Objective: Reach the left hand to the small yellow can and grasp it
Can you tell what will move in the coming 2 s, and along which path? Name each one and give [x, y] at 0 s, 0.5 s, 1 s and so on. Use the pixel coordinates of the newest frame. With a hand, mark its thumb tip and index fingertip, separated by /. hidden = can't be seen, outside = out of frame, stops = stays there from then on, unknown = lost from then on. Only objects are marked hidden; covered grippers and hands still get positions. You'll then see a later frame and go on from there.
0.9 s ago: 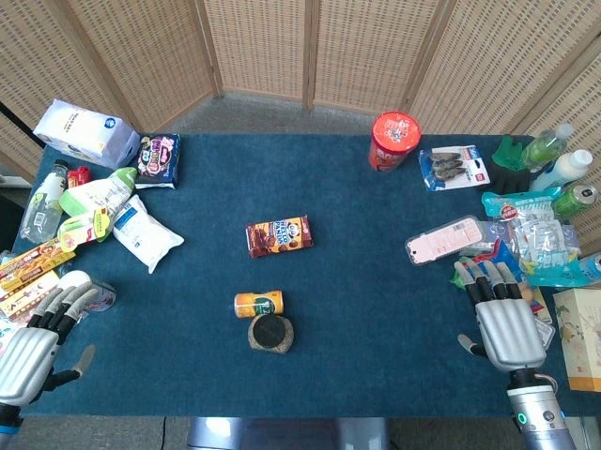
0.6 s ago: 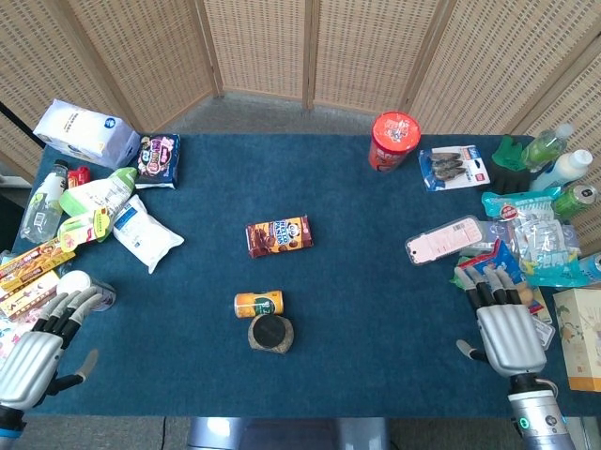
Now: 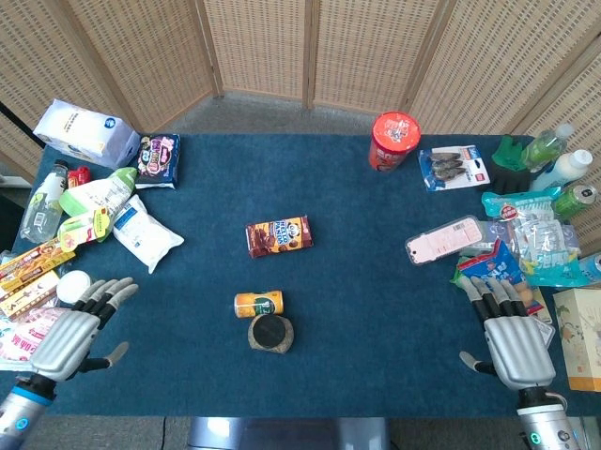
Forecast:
left hand: [127, 344]/[137, 287] [194, 331]/[213, 280] [231, 322]/[252, 275] [252, 321]/[272, 272] [254, 312]/[269, 279]
right hand: [461, 353]/[461, 278] [473, 359]/[477, 283] [482, 365]/[488, 289] [482, 371]/[488, 293] [480, 374]/[489, 295]

